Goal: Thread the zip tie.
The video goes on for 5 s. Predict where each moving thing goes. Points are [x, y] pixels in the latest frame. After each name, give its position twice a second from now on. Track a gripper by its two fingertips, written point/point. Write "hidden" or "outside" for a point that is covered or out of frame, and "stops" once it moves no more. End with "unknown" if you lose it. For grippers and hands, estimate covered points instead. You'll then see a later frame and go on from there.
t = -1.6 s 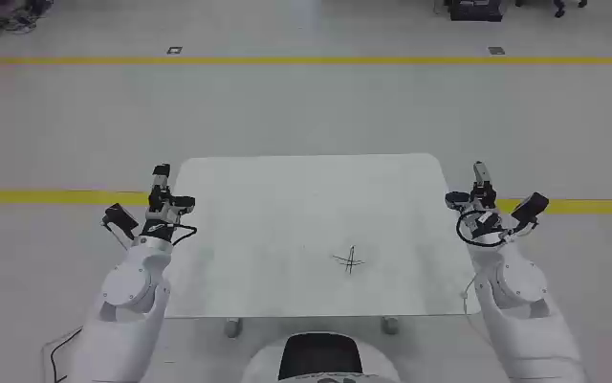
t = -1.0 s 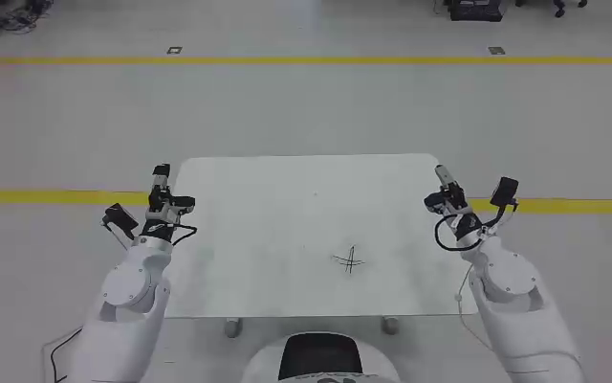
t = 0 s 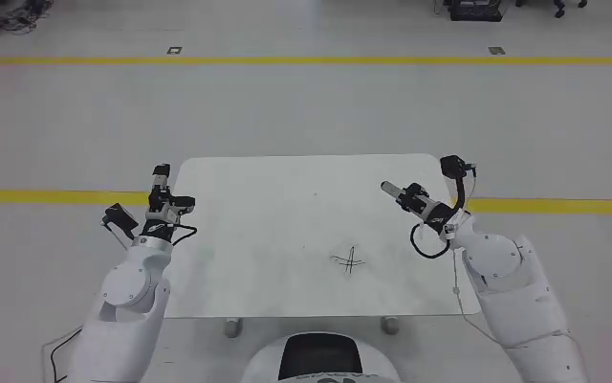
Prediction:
robot's right gripper: [381, 184]/[407, 192] [357, 216]/[392, 203] [353, 224]/[391, 201] [343, 251]/[374, 215] [343, 260]/[376, 227] [338, 263]/[373, 234] [332, 262]/[372, 240] [331, 254]/[375, 242] stops

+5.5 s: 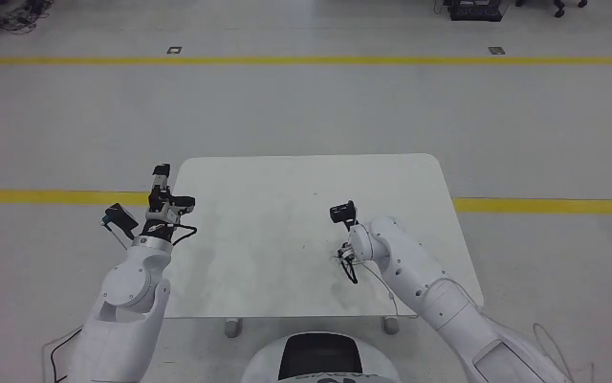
robot's right gripper: [336, 256]/[368, 247] [338, 256]/[362, 250] [339, 257]/[358, 252] [342, 257]/[353, 254] stops

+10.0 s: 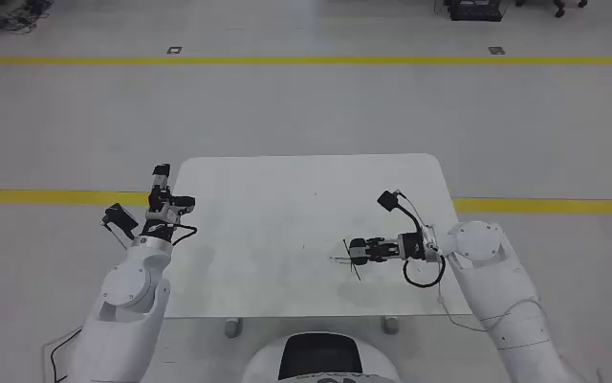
black zip tie: [351, 259] [342, 237] [340, 226] [339, 220] [338, 216] [336, 214] [334, 212] [332, 211] [328, 203] [327, 201] [323, 202]
robot's left gripper: [186, 200]/[163, 167] [215, 204]/[215, 177] [229, 202]/[247, 186] [246, 201]/[281, 201] [270, 203]/[319, 239] [283, 193]/[326, 239] [291, 186]/[326, 236] [297, 191]/[320, 241] [297, 183]/[318, 232] [300, 185]/[321, 233] [301, 181]/[323, 229]
robot's right gripper: [348, 253]/[348, 253] [340, 231]/[340, 231] [340, 219]/[340, 219] [338, 215]/[338, 215] [340, 207]/[340, 208] [335, 207]/[335, 207] [335, 205]/[335, 205] [333, 204]/[333, 205] [330, 197]/[330, 198] [329, 195]/[329, 195] [325, 196]/[325, 196]

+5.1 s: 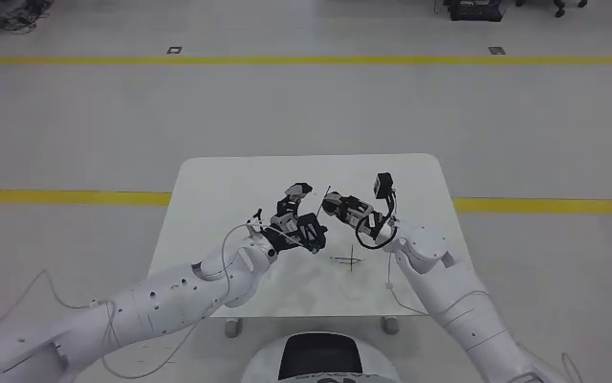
black zip tie: [322, 202] [323, 202] [323, 202] [323, 202] [321, 202] [311, 200] [296, 196] [289, 203] [292, 203] [298, 208] [297, 205]
robot's left gripper: [301, 180]/[323, 228] [303, 181]/[323, 227] [317, 198]/[322, 212] [319, 203]/[321, 207] [322, 207]/[322, 207] [306, 193]/[306, 194] [297, 193]/[297, 194] [291, 201]/[291, 201] stops
robot's right gripper: [325, 196]/[325, 196] [326, 195]/[326, 195] [326, 196]/[326, 196] [326, 196]/[326, 197] [326, 196]/[325, 197] [335, 183]/[332, 207] [342, 179]/[336, 211] [342, 198]/[340, 224] [343, 203]/[343, 224] [347, 225]/[346, 237] [349, 230]/[345, 242]

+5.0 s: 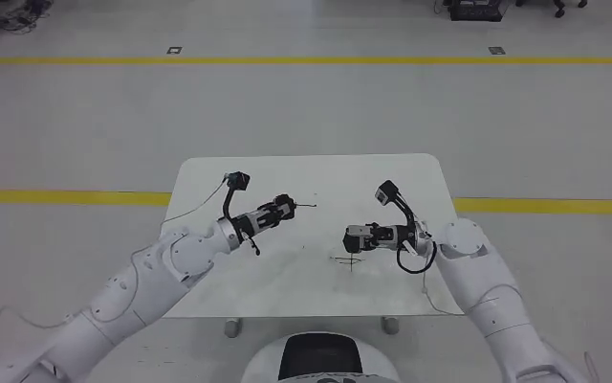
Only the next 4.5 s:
black zip tie: [297, 205] [306, 221] [309, 222] [314, 228] [319, 235] [323, 239] stops
robot's left gripper: [293, 203]/[294, 203] [297, 218]/[297, 217] [299, 218]/[299, 218] [306, 231]/[306, 230] [308, 231]/[308, 230] stops
robot's right gripper: [349, 230]/[345, 242] [357, 235]/[348, 247] [353, 238]/[344, 251] [359, 230]/[345, 246] [357, 233]/[341, 250] [347, 236]/[339, 246] [343, 237]/[337, 245] [339, 239]/[336, 244] stops

